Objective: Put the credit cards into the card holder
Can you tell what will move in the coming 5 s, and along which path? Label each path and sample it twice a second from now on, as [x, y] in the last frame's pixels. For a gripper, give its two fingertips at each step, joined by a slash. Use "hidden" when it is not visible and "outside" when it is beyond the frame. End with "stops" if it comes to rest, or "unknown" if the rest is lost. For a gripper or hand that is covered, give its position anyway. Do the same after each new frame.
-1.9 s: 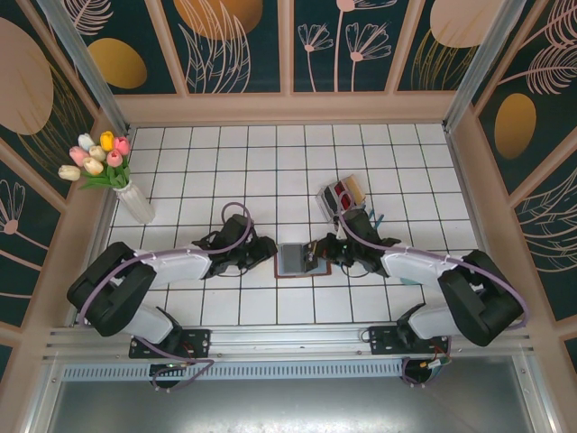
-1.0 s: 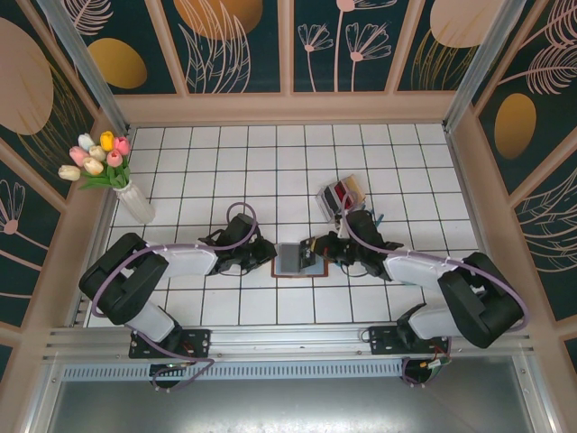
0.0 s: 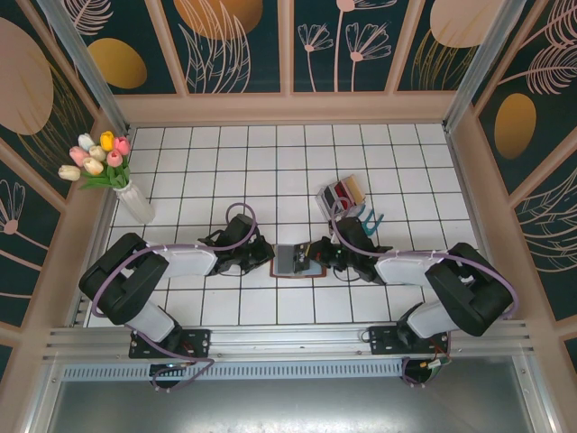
black credit card: [302, 257] [300, 258] [298, 260] [294, 261] [292, 262] [291, 262] [288, 261] [289, 261] [288, 260] stops
robot's right gripper: [307, 253]/[308, 253] [309, 254]/[309, 254] [307, 257]/[308, 258] [299, 257]/[299, 257] [294, 256]/[297, 258] [297, 262]/[301, 264] [296, 261]/[300, 263] [313, 264]/[316, 265] [318, 248]/[330, 250] [324, 252]/[335, 253] [326, 253]/[326, 253]

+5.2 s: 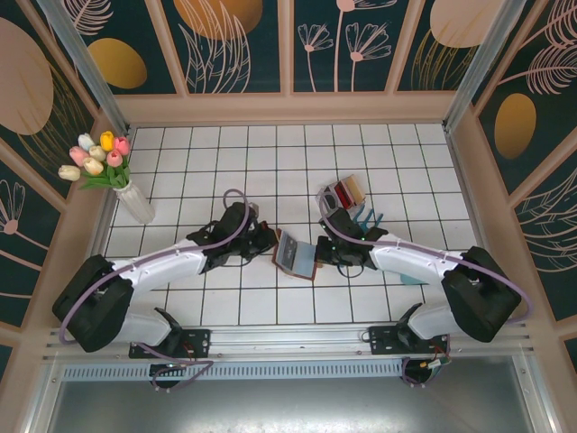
brown leather card holder: [296, 256] [311, 259] [313, 258] [315, 256] [315, 256] [315, 256] [317, 255] [323, 256] stops
robot's left gripper: [276, 240]/[277, 240] [313, 258]/[321, 255] [312, 254]/[323, 250] [306, 251]/[317, 247] [302, 250]/[314, 247] [301, 251]/[310, 249] [299, 259]/[303, 258] [304, 258]/[313, 257] stops
robot's right gripper: [320, 254]/[321, 254] [327, 255]/[328, 255] [331, 251]/[339, 254] [332, 252]/[342, 255] [331, 254]/[336, 255] [335, 253]/[336, 254] [334, 249]/[335, 249] [329, 249]/[330, 249] [329, 252]/[330, 252] [328, 253]/[328, 253] [325, 255]/[326, 255]

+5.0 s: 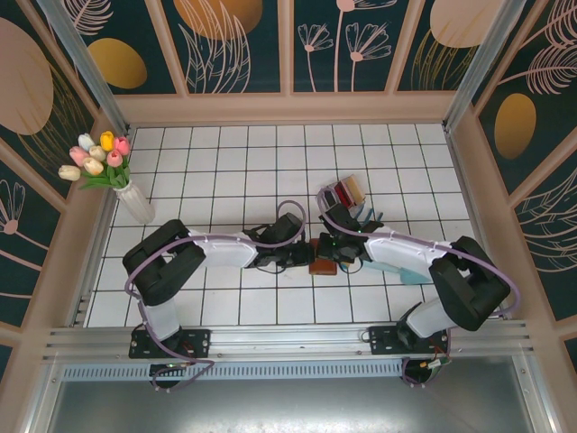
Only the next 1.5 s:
robot's left gripper: [304, 258]/[311, 257] [284, 250]/[295, 248] [222, 222]/[245, 212] [156, 210]/[188, 197]
robot's right gripper: [325, 255]/[326, 255] [323, 239]/[334, 242] [358, 211]/[382, 221] [401, 205]/[427, 214]

